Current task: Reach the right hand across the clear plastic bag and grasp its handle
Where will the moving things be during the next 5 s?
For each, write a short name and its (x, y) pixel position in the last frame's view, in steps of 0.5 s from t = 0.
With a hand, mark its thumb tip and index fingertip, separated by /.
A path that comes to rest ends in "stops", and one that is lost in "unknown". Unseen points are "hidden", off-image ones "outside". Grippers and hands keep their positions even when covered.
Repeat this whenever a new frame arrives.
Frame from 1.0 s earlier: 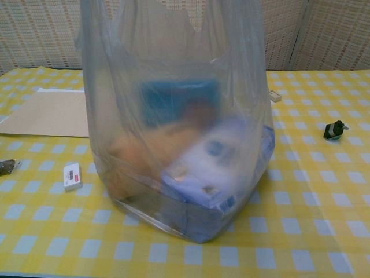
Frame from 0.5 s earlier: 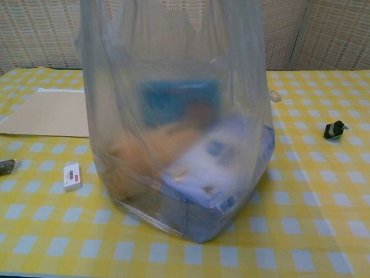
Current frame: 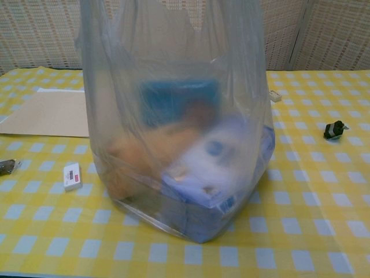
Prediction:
clear plastic bag: (177, 116) (177, 116) (177, 116) (177, 116) (177, 116) (177, 116) (177, 118) (176, 120) (174, 123) (171, 124) (170, 123)
right robot hand: outside (369, 67)/(336, 24) (369, 61)/(269, 16) (309, 64)/(240, 4) (252, 62)/(204, 0) (191, 55)/(163, 0) (131, 51)/(117, 0) (97, 47)/(102, 0) (66, 39)/(89, 4) (50, 19)/(78, 6) (55, 1)/(88, 0)

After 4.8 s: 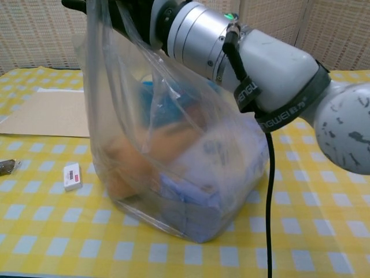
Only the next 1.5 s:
clear plastic bag: (170, 124) (171, 123) (154, 105) (137, 88)
lavender wipes pack: (214, 175) (215, 175) (176, 153) (137, 131)
orange plush toy: (152, 151) (153, 149) (136, 111) (119, 73)
teal container: (180, 105) (179, 105) (185, 85) (190, 65)
right robot hand: (61, 2)/(87, 0) (46, 0)/(90, 0) outside outside

